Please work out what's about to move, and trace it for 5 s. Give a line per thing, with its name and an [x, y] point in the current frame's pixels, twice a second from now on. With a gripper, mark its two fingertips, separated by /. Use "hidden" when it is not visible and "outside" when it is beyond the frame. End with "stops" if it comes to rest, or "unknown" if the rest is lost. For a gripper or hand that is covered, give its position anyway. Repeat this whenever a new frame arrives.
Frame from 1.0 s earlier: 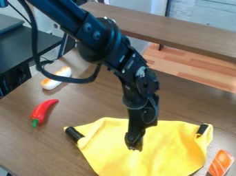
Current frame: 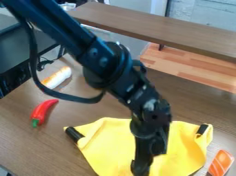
yellow cloth: [143, 148] [143, 148] [143, 148] [143, 148] [143, 148] [143, 145] [143, 142] [140, 138] [137, 134] [133, 131] [131, 129]
black robot gripper: outside outside outside outside outside outside [141, 127]/[145, 126] [134, 109]/[138, 108] [128, 100]/[132, 98] [121, 91]/[125, 89] [117, 86]/[121, 84]

